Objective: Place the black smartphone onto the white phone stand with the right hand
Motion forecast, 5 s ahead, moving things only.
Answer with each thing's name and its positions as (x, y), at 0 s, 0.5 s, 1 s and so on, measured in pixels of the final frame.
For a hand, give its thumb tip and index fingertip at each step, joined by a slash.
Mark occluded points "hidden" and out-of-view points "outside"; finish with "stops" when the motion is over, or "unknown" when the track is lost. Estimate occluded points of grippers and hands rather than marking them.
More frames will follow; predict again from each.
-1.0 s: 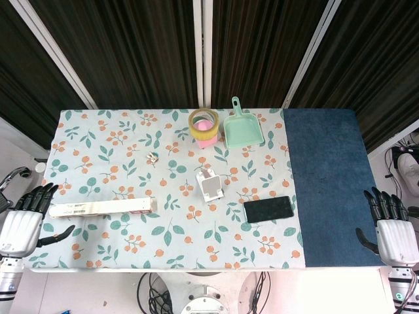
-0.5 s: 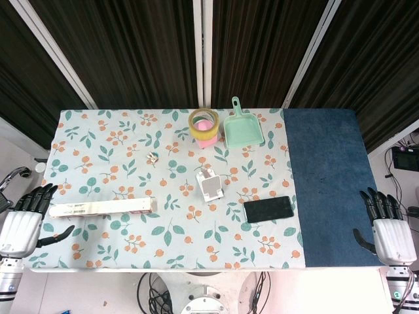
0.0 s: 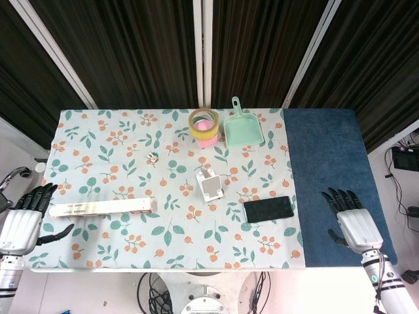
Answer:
black smartphone: (268, 209) (268, 209) (268, 209) (266, 209) (264, 210) (263, 209) (260, 201) (253, 175) (231, 174) (222, 175) (217, 176)
left hand: (73, 224)/(57, 185) (72, 227)/(56, 187) (72, 228)/(55, 189) (71, 228)/(54, 189) (73, 228)/(57, 190) (73, 229)/(58, 190) (73, 229)/(57, 190) (71, 229)/(56, 190) (71, 228)/(55, 191) (69, 228)/(52, 191) (67, 227)/(50, 191)
right hand: (329, 230)/(321, 192) (297, 220)/(283, 187) (280, 219)/(264, 190) (275, 218)/(262, 192) (272, 218)/(262, 195) (271, 218)/(261, 195) (270, 211)/(259, 188) (267, 182)/(251, 161) (250, 170)/(216, 180) (236, 166)/(207, 179) (229, 166)/(201, 173)

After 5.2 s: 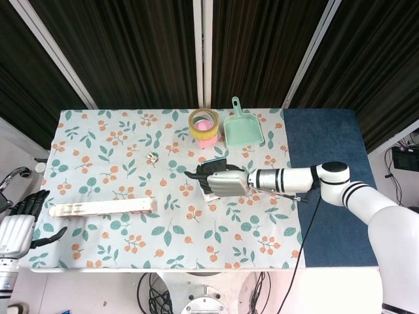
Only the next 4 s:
right hand: (227, 166)/(199, 171) (227, 170)/(198, 174) (228, 171)/(199, 175) (225, 171)/(197, 174) (224, 171)/(196, 174) (224, 172)/(193, 176) (225, 169)/(189, 179) (228, 166)/(200, 178) (300, 190)/(294, 176)

